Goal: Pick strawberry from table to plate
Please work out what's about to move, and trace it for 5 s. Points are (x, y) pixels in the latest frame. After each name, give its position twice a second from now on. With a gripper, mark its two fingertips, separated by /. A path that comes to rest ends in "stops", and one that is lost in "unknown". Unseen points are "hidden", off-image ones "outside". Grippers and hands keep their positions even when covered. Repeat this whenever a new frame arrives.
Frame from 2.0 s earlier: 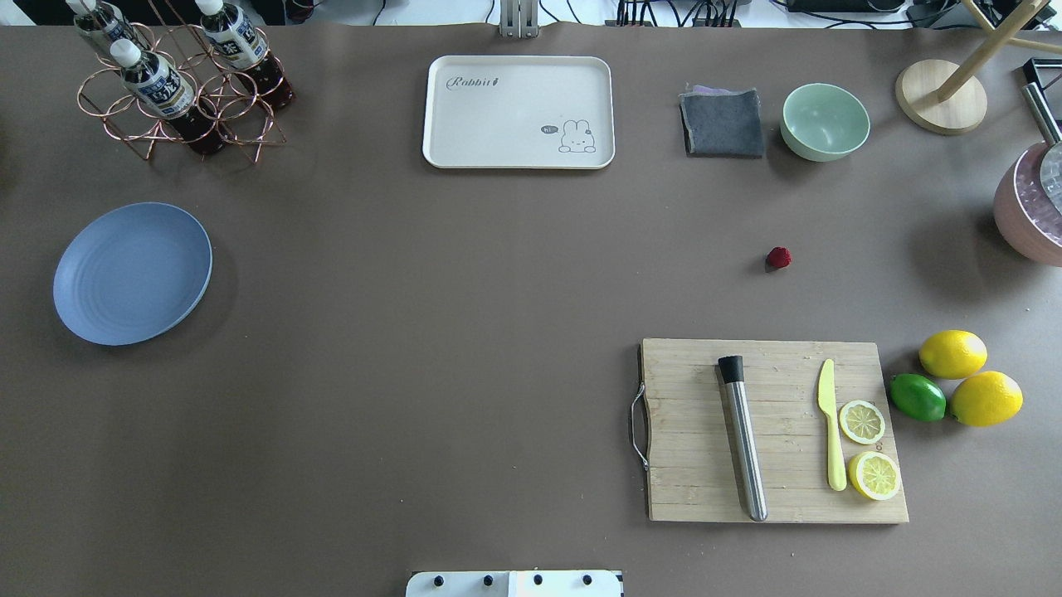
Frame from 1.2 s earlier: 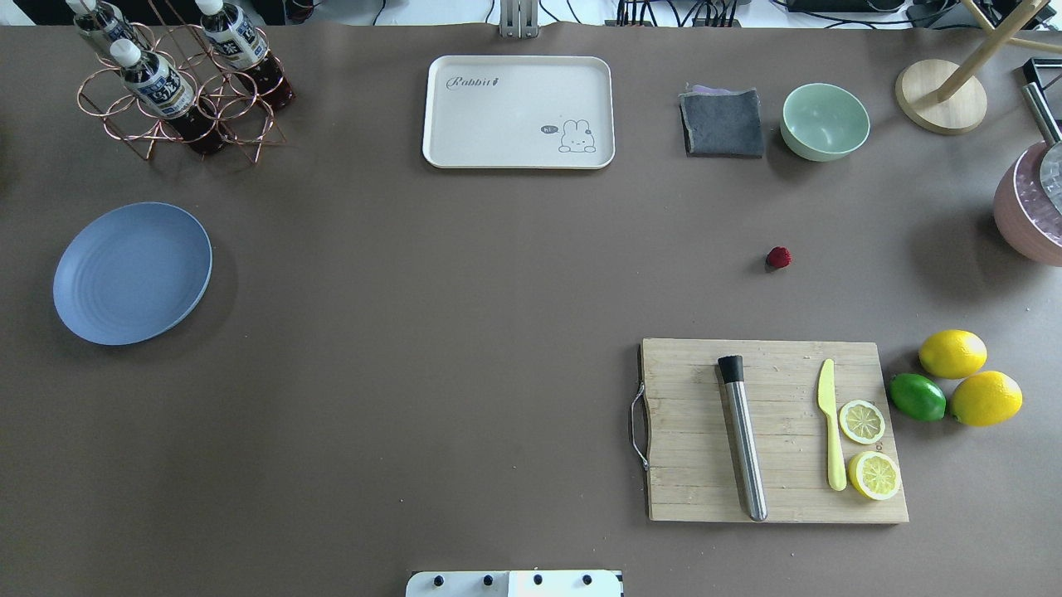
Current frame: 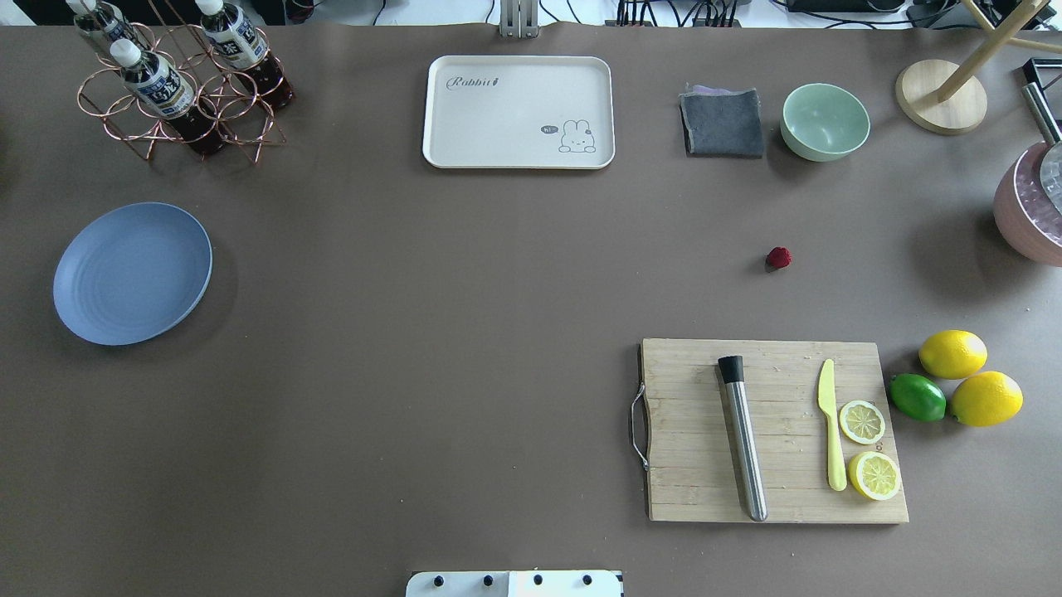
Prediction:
robot's left gripper: outside outside outside outside outside outside/(0, 259) (9, 245)/(59, 250) (36, 257)/(77, 262) (49, 261)/(79, 263) (54, 264)/(73, 266) (57, 268)/(77, 270)
robot's right gripper: outside outside outside outside outside outside outside outside outside (1025, 229)/outside (992, 228)/(1046, 216)

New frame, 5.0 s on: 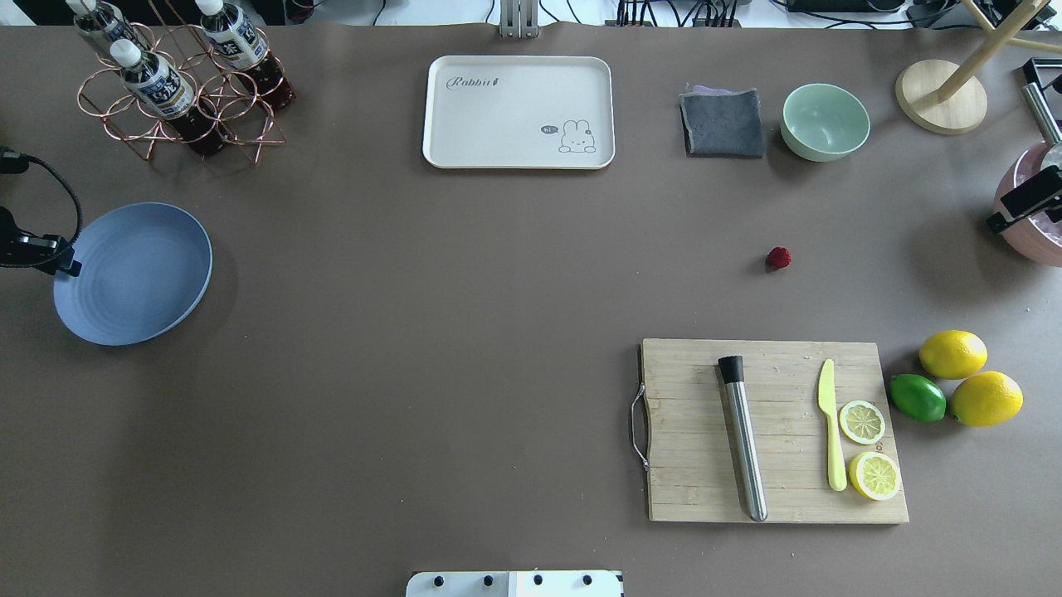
blue plate: (133, 274) (139, 273) (174, 267) (280, 257) (386, 246) (442, 253) (474, 270) (505, 286) (503, 298) stops
red strawberry: (778, 259) (778, 259) (778, 259) (778, 259) (778, 259) (778, 259) (778, 259) (778, 259) (774, 254) (719, 233) (626, 240)
robot's left gripper: (57, 268)/(77, 270) (64, 269)/(71, 270) (90, 260)/(93, 260) (168, 233)/(171, 232) (303, 251)/(305, 250) (380, 280)/(383, 279) (418, 301)/(421, 300) (427, 305)/(429, 305) (415, 312)/(446, 300) (357, 307)/(412, 288) (260, 286)/(315, 275)
robot's right gripper: (992, 228)/(1046, 216) (982, 232)/(1034, 220) (947, 225)/(1001, 216) (875, 207)/(929, 202) (796, 219)/(850, 214) (763, 245)/(816, 238) (756, 259)/(805, 251) (753, 259)/(793, 252) (763, 257)/(782, 254) (720, 225)/(739, 223) (597, 242)/(619, 244)

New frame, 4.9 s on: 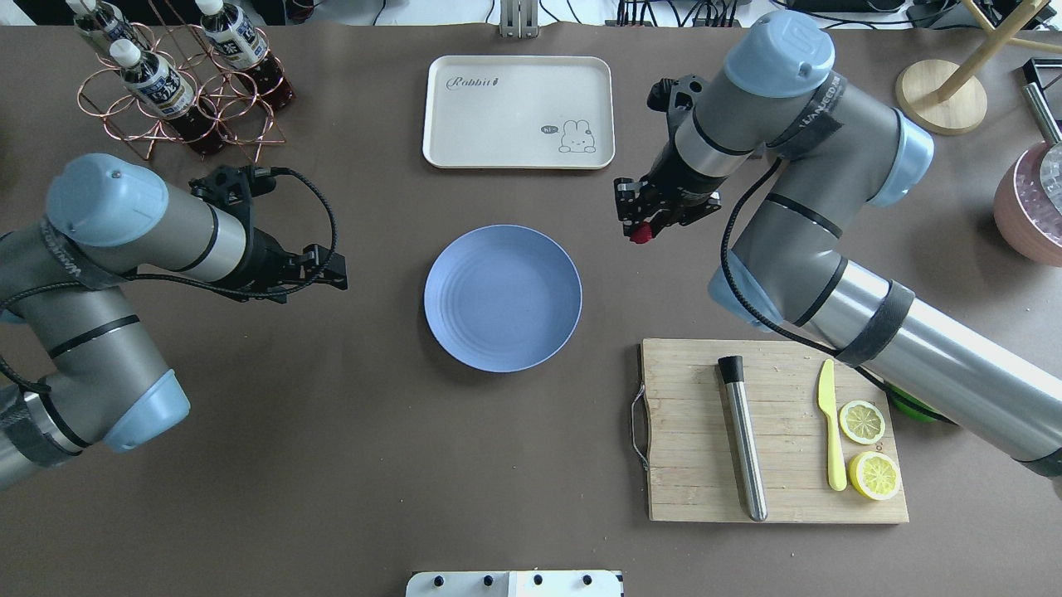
red strawberry: (640, 232) (582, 263) (523, 295) (500, 308) stops
robot's left gripper: (287, 294)/(342, 282) (181, 265)/(237, 261) (129, 254)/(186, 252) (125, 254)/(182, 251) (126, 253)/(182, 251) (93, 229)/(150, 227) outside/(33, 187) outside outside outside outside
robot's right gripper: (629, 232)/(650, 233) (529, 288)/(550, 290) (490, 309)/(511, 311) (486, 304)/(507, 306) (489, 304)/(518, 306) (506, 240)/(568, 247) (716, 164)/(776, 162) (985, 147)/(1037, 134) outside outside outside

